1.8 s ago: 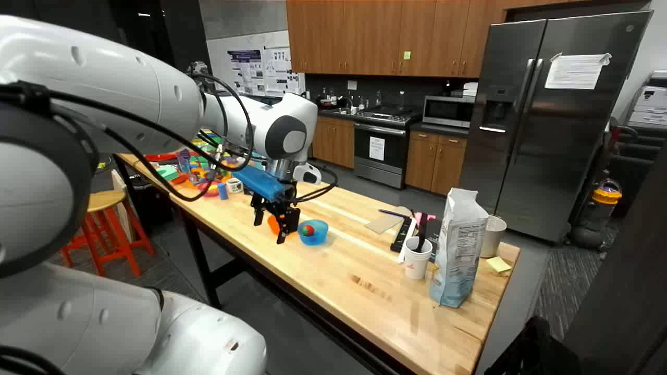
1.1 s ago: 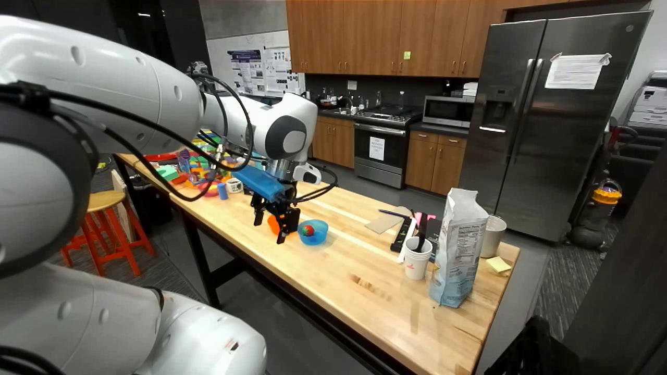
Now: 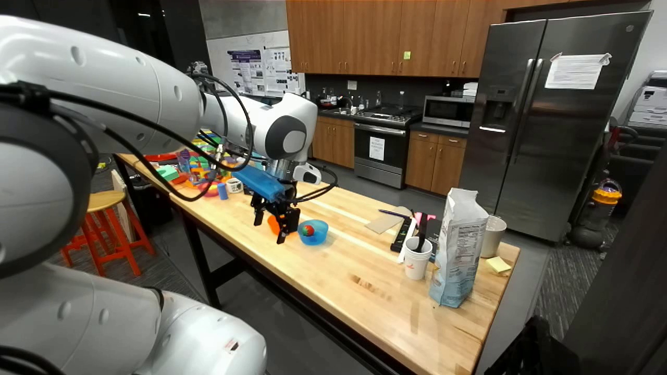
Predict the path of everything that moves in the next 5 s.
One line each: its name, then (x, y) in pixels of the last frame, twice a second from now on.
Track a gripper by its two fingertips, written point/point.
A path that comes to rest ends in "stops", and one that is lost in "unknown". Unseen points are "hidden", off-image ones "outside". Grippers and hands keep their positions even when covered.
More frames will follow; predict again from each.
gripper: (280, 244)/(259, 228) (285, 246)/(262, 232) (303, 244)/(278, 236) (308, 232)/(283, 221) (312, 236)/(286, 227) (312, 236)/(287, 228) (317, 229)/(291, 223) (309, 205)/(285, 202) (323, 201)/(302, 200) (322, 200)/(301, 203) (320, 194)/(300, 196)

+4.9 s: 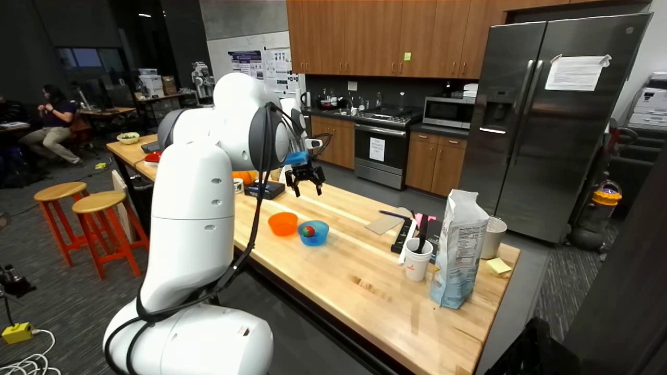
gripper: (319, 195)/(300, 197) (318, 200)/(298, 201) (322, 205)/(304, 205) (330, 214)/(311, 212) (334, 222)/(316, 218) (334, 228)/(314, 224) (333, 236)/(313, 231) (329, 240)/(314, 235) (323, 237)/(320, 236) (322, 229)/(322, 229) (324, 226)/(323, 225)

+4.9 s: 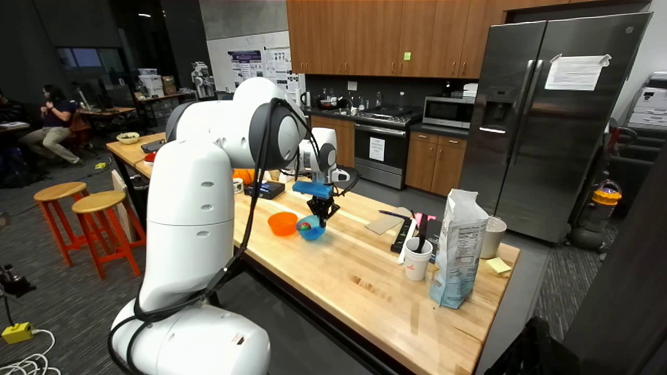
blue plastic bowl: (311, 228) (305, 217) (300, 206) (295, 201) (289, 206) (296, 209) (304, 207) (307, 204) (309, 202) (301, 202) (294, 201)
red toy strawberry: (305, 226) (300, 216) (295, 206) (290, 201) (283, 206) (291, 211) (299, 210) (302, 207) (303, 205) (296, 204) (289, 204)
gripper: (323, 227)/(323, 227) (322, 214)/(321, 213) (312, 198)/(312, 198) (311, 196)/(310, 196) (303, 202)/(302, 202) (304, 205)/(303, 205) (317, 199)/(316, 200) (317, 196)/(316, 196) (321, 194)/(320, 194) (313, 197)/(312, 197) (307, 198)/(307, 198)

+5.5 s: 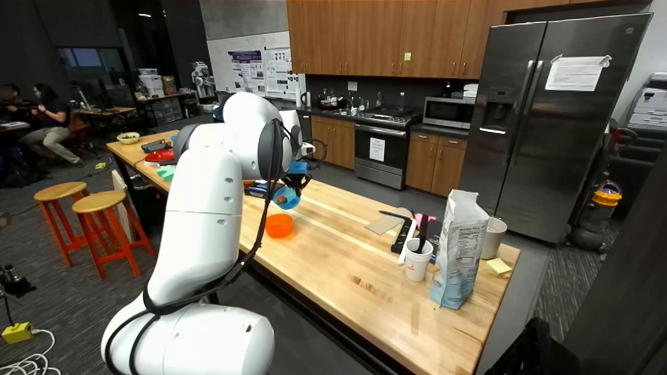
blue plastic bowl: (286, 198) (277, 197) (269, 197) (269, 203) (280, 212) (286, 213) (294, 206) (302, 196) (302, 198) hidden hidden
red toy strawberry: (281, 200) (272, 198) (264, 197) (262, 200) hidden hidden hidden hidden hidden hidden hidden
gripper: (299, 195)/(299, 195) (290, 197)/(289, 197) (283, 198)/(282, 198) (281, 203)/(281, 203) (292, 207)/(291, 207) (298, 205)/(297, 206) (302, 198)/(302, 199) (318, 181)/(317, 181) (304, 194)/(303, 195) (281, 199)/(280, 199) (274, 207)/(273, 207)

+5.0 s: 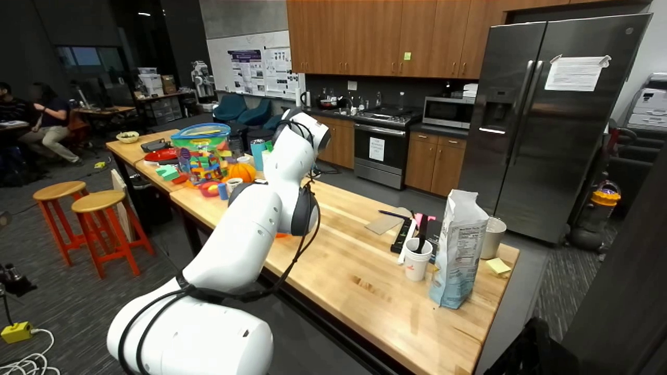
blue plastic bowl: hidden hidden (273, 191) (280, 184) (267, 186) (258, 185) (266, 182) (270, 172) (264, 168) (257, 162) (259, 158)
gripper: (274, 207)/(273, 207) (270, 213)/(269, 213) (289, 203)/(288, 203) (292, 191)/(292, 190) (279, 194)/(279, 193) (271, 193)/(270, 192) (277, 190)/(276, 189) (278, 182)/(278, 182) (272, 180)/(272, 179) (264, 172)/(263, 171) (272, 167)/(272, 167)

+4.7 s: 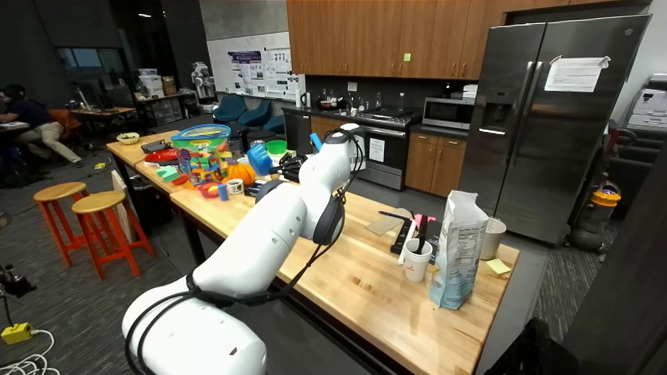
blue plastic bowl: (258, 160) (260, 157) (260, 153) (245, 152) (241, 156) (256, 159) (260, 162) (267, 173) (273, 181) hidden (327, 204)
red toy strawberry: hidden hidden hidden (365, 195) hidden hidden hidden hidden hidden (502, 314) (503, 314)
gripper: (268, 171)/(267, 170) (273, 165)/(273, 164) (267, 167)/(267, 167) (255, 161)/(255, 161) (257, 159)/(256, 159) (270, 163)/(270, 163) (274, 167)/(273, 167) (275, 169)/(274, 169) (286, 184)/(285, 184) (309, 195)/(309, 196) (334, 195)/(333, 196)

